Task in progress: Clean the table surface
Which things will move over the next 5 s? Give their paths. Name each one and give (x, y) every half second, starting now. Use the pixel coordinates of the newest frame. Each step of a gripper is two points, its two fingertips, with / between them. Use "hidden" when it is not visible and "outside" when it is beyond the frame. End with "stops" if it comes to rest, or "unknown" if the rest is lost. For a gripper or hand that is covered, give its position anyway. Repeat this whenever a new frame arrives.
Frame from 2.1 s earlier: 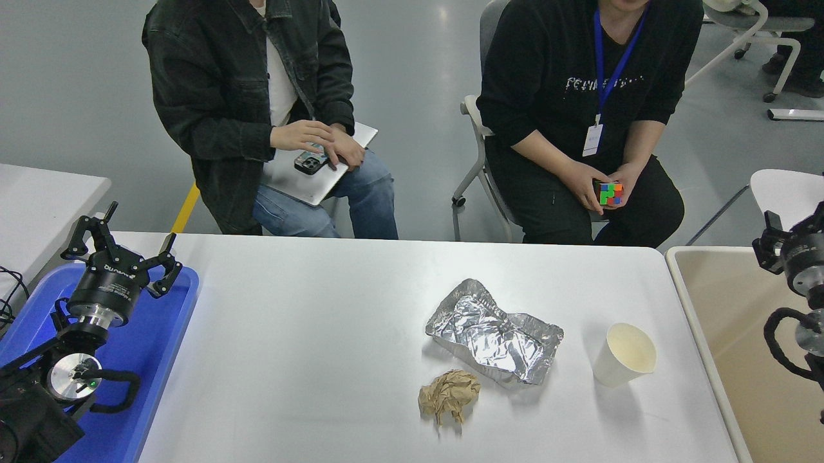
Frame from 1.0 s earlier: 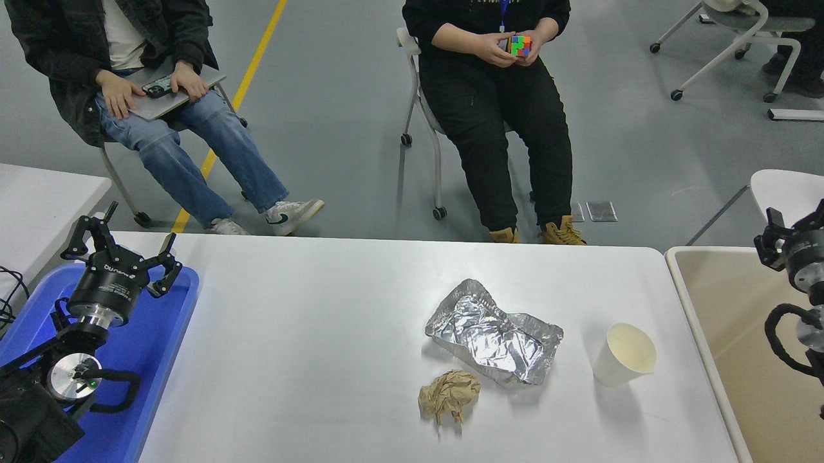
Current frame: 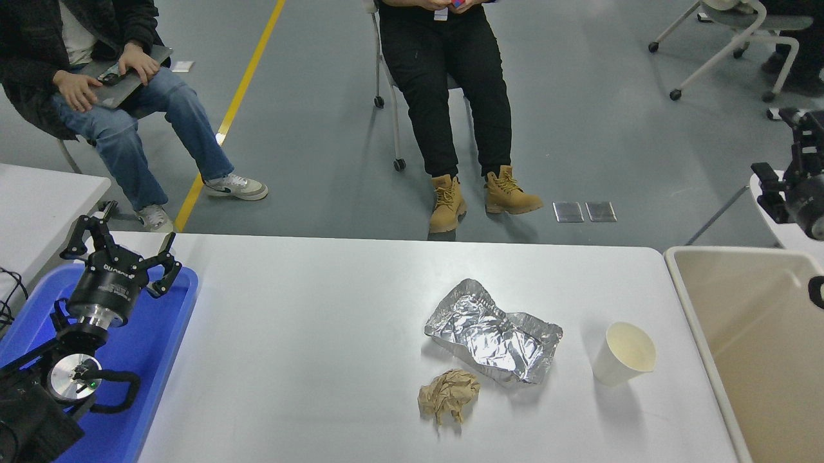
white paper cup: (624, 355) (624, 355) (624, 355) (624, 355) (624, 355) (624, 355) (618, 354) (614, 345) (613, 310) (634, 242) (731, 125)
robot's right gripper: (790, 105)/(762, 156) (701, 142)/(723, 177) (640, 223)/(679, 216) (623, 311)/(654, 296) (636, 346)/(668, 330) (610, 341)/(638, 325) (606, 336)/(624, 326) (617, 339)/(617, 339) (615, 319)/(615, 319) (630, 242)/(630, 242) (745, 110)/(745, 110)

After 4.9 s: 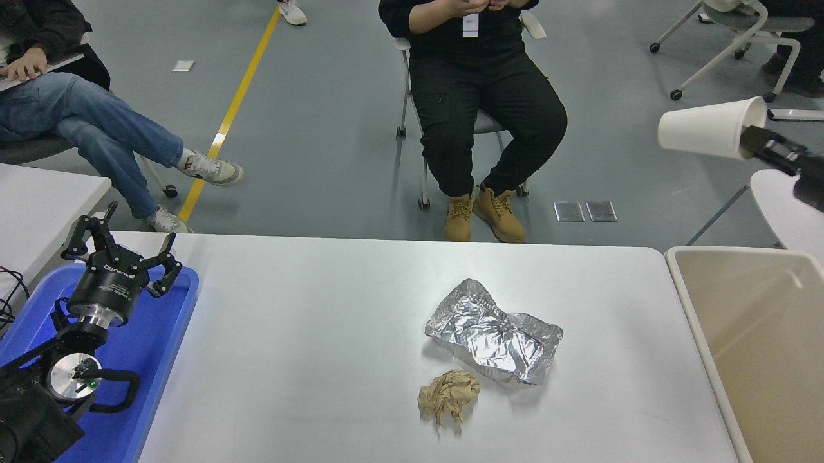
white paper cup: (712, 129) (810, 111) hidden hidden (810, 350) (796, 360) (790, 364) (790, 363) (792, 361) hidden hidden
robot's right gripper: (715, 128)/(715, 128) outside outside outside outside (821, 368)/(821, 368) (814, 370)/(814, 370) (814, 370)/(814, 370) (801, 345)/outside (805, 330)/outside outside

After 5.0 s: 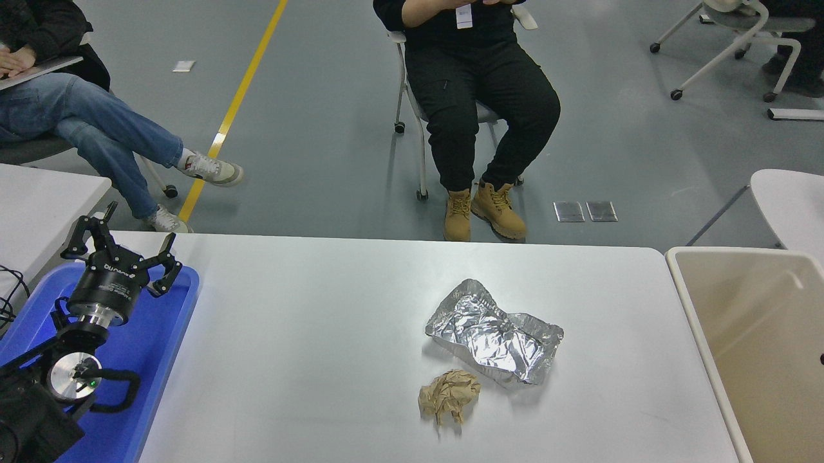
robot's right gripper: outside outside outside outside outside/(790, 79) (790, 31)/(743, 97) (740, 80)/(690, 132) (728, 126)/(676, 167) (735, 130)/(682, 170) (754, 117)/(709, 163) (757, 90)/(743, 143)

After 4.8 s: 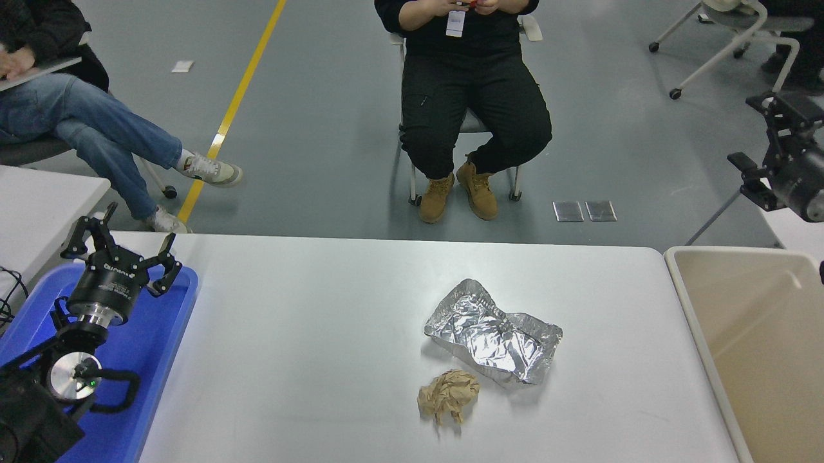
robot's right gripper: (757, 97)/(734, 150) (725, 78)/(728, 127) (613, 124)/(648, 144) (525, 211)/(564, 200) (501, 283)/(534, 259) (483, 319)/(514, 291) (484, 322)/(514, 294) (487, 327)/(511, 302) (495, 328)/(516, 306) (500, 326)/(511, 314) (505, 319)/(507, 317)

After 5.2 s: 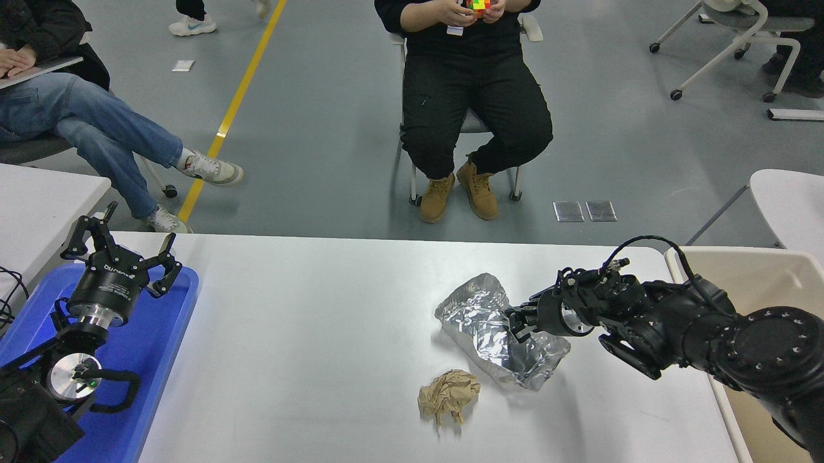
crumpled aluminum foil tray: (500, 333) (501, 332) (509, 300) (524, 259) (552, 192) (639, 127) (744, 110) (801, 135) hidden (821, 274) (806, 322)
robot's right gripper: (505, 319)/(505, 319) (506, 316)/(506, 316) (508, 293)/(508, 293) (532, 252)/(532, 252) (559, 185)/(559, 185) (645, 132)/(645, 132) (762, 116)/(762, 116) outside outside outside outside

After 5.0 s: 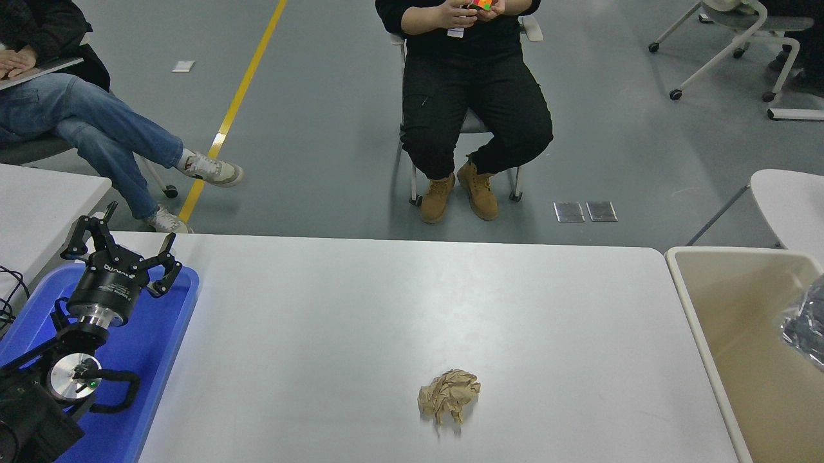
crumpled aluminum foil tray: (806, 323) (790, 341) (777, 348) (772, 350) (770, 353) (725, 378) hidden hidden hidden hidden hidden
robot's right gripper: outside outside (811, 361)/(811, 361) (803, 362)/(803, 362) (803, 350)/(818, 364) (812, 328)/outside outside outside outside outside outside/(758, 95)

